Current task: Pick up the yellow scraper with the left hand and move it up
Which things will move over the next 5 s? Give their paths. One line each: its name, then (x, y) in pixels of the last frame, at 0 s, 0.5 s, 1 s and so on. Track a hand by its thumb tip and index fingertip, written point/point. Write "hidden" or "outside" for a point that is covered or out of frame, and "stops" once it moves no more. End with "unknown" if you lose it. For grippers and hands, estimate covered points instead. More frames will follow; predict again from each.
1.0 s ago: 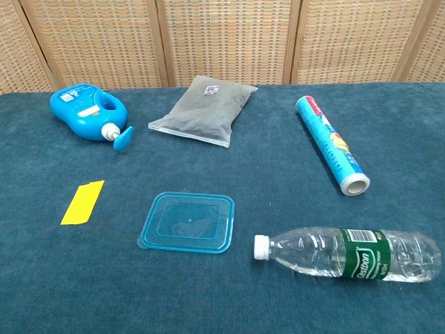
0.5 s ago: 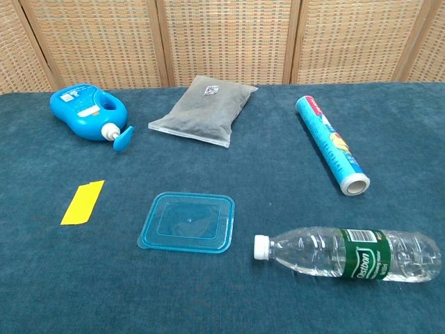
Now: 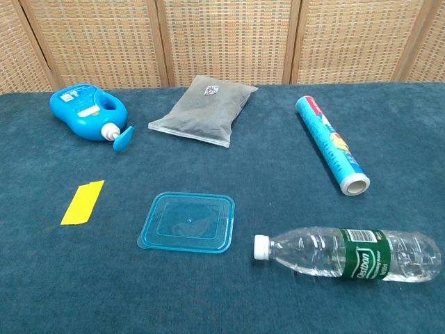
left robot hand: outside outside (29, 210)/(52, 129) (62, 219)/(85, 146) (75, 223)/(98, 151) (77, 218)/(101, 154) (73, 196)/(97, 153) (69, 186)/(95, 148) (63, 213)/(83, 171) (71, 224)/(90, 182) (76, 225)/(92, 187)

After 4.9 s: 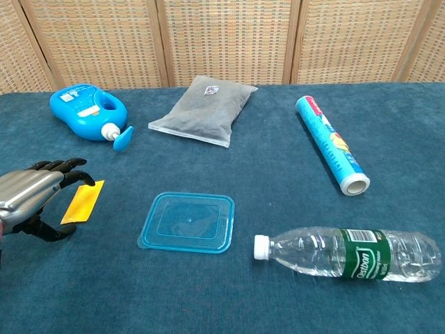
yellow tape-like scraper: (83, 202) (83, 202) (83, 201) (83, 201) (83, 200) (83, 200) (84, 198) (84, 194) (85, 185) (88, 163) (104, 125)
left robot hand: (75, 226)/(93, 184) (77, 222)/(89, 196) (76, 221)/(79, 208) (76, 220)/(81, 210) (76, 217)/(81, 210) (76, 213)/(78, 209) (76, 207)/(78, 203) (77, 193)/(79, 190) (83, 174)/(85, 171) (90, 145)/(92, 141) (92, 103)/(94, 100)

